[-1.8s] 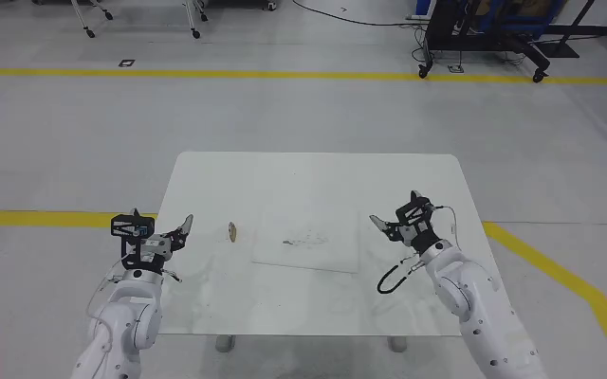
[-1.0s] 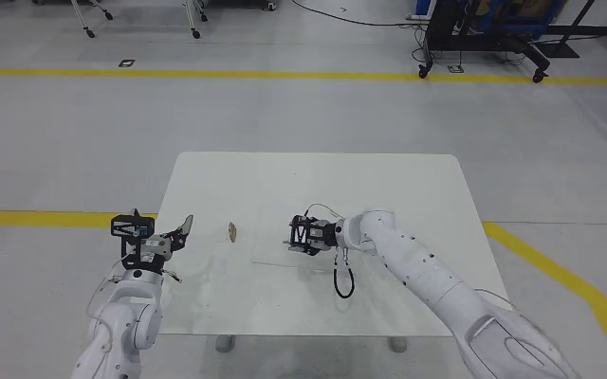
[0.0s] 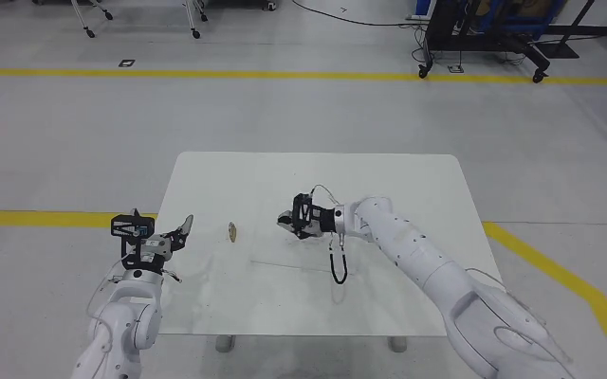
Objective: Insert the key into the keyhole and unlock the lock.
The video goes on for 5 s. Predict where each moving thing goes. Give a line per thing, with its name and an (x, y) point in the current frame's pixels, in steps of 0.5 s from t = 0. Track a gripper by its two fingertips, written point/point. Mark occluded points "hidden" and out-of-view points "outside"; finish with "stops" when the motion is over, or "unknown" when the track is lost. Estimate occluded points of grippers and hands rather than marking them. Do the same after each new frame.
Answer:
small silver key: (280, 223) (291, 212) (297, 203) (286, 204) (280, 211) (279, 212) (278, 211) (277, 211) (276, 213) stops
robot's left gripper: (136, 211)/(197, 218) (136, 211)/(197, 218) (220, 218)/(240, 229) (266, 215)/(273, 239) (270, 214)/(270, 221) (275, 219)/(276, 222) (269, 213)/(270, 213) (269, 214)/(271, 219) (269, 216)/(272, 228) (272, 215)/(272, 215) (271, 214)/(271, 214)
robot's right gripper: (278, 224)/(278, 224) (292, 202)/(292, 202) (302, 194)/(302, 194) (288, 197)/(288, 197) (279, 207)/(279, 207) (277, 207)/(277, 207) (280, 206)/(280, 206) (281, 206)/(281, 206) (277, 210)/(277, 210) (276, 211)/(276, 211) (280, 213)/(279, 207)

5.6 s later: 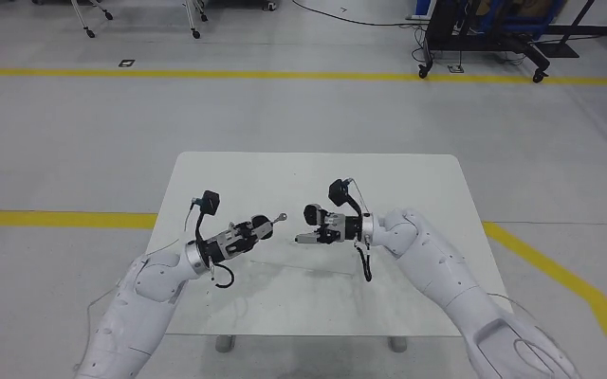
small silver key: (279, 219) (291, 237) (296, 244) (296, 242) (311, 223) stops
brass padlock: (232, 232) (232, 232) (232, 232) (232, 232) (232, 232) (232, 232) (232, 232) (233, 231) (243, 240) (247, 241) (248, 229)
robot's left gripper: (273, 224)/(273, 224) (285, 241)/(285, 241) (291, 247)/(291, 247) (290, 245)/(291, 246) (264, 219)/(278, 245) (207, 210)/(248, 237) (228, 219)/(248, 231) (234, 226)/(235, 227) (255, 229)/(256, 229) (247, 235)/(247, 235) (246, 223)/(247, 223)
robot's right gripper: (297, 241)/(305, 213) (300, 253)/(302, 232) (297, 250)/(298, 235) (297, 241)/(297, 241) (312, 223)/(312, 223) stops

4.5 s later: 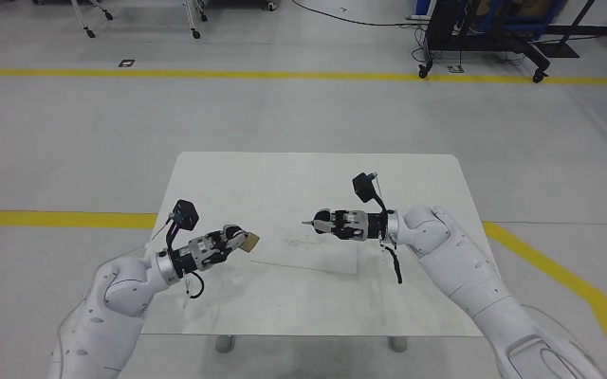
small silver key: (311, 223) (311, 221) (287, 190) (274, 197) (265, 198) (277, 174) (266, 182) (265, 179) (284, 173) (291, 179) (286, 190)
brass padlock: (247, 241) (248, 229) (257, 202) (258, 196) (258, 191) (258, 195) (256, 209) (254, 212) (257, 202) (260, 194) (263, 190)
robot's left gripper: (247, 235)/(247, 235) (246, 223)/(247, 223) (254, 195)/(253, 195) (259, 186)/(258, 186) (257, 192)/(257, 192) (262, 198)/(262, 197) (264, 204)/(264, 204) (257, 197)/(257, 197) (249, 180)/(249, 180) (270, 186)/(270, 185) (266, 177)/(266, 176)
robot's right gripper: (312, 223)/(312, 223) (311, 222)/(311, 221) (289, 191)/(289, 190) (259, 216)/(259, 216) (263, 197)/(263, 197) (286, 166)/(286, 166) (262, 184)/(262, 184) (269, 178)/(269, 178) (275, 173)/(275, 173) (313, 173)/(313, 173) (292, 193)/(292, 193)

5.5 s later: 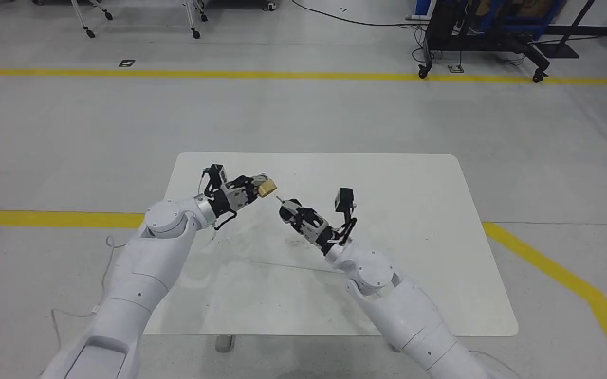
robot's right gripper: (283, 202)/(283, 202) (279, 203)/(279, 203) (280, 201)/(280, 201) (282, 196)/(282, 197) (264, 208)/(264, 208) (288, 195)/(288, 195) (290, 194)/(290, 194) (291, 195)/(291, 195) (289, 196)/(289, 196) (283, 213)/(283, 213) (278, 211)/(278, 211)

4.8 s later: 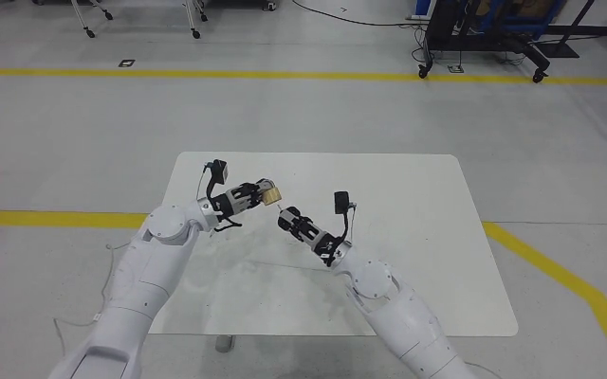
robot's left gripper: (275, 184)/(275, 183) (275, 184)/(275, 184) (275, 185)/(275, 185) (277, 194)/(277, 193) (274, 193)/(274, 192) (275, 194)/(275, 194) (276, 195)/(276, 194) (276, 194)/(276, 194) (278, 197)/(278, 196) (275, 195)/(275, 194) (272, 189)/(272, 189)
robot's right gripper: (281, 212)/(281, 212) (278, 209)/(278, 209) (279, 206)/(279, 206) (280, 210)/(280, 210) (279, 215)/(279, 215) (278, 214)/(278, 214) (278, 212)/(278, 212) (273, 215)/(273, 215) (275, 212)/(275, 212) (276, 199)/(283, 217) (281, 198)/(285, 224)

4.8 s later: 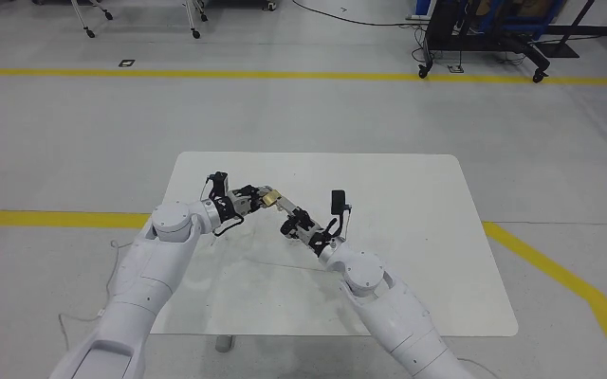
small silver key: (276, 205) (277, 205) (278, 205) (271, 194) (268, 189) (270, 192) (272, 194) (273, 194) stops
brass padlock: (270, 196) (271, 197) (271, 197) (265, 188) (263, 181) (265, 183) (267, 184) stops
robot's left gripper: (273, 190)/(273, 189) (273, 189)/(273, 189) (274, 191)/(274, 191) (267, 181)/(267, 181) (266, 172)/(266, 172) (268, 175)/(268, 175) (271, 177)/(271, 176) stops
robot's right gripper: (281, 197)/(286, 224) (278, 203)/(281, 214) (278, 206)/(278, 206) (275, 194)/(280, 213) (289, 187)/(276, 218) (272, 197)/(272, 198) (273, 195)/(273, 196) (275, 196)/(275, 196) stops

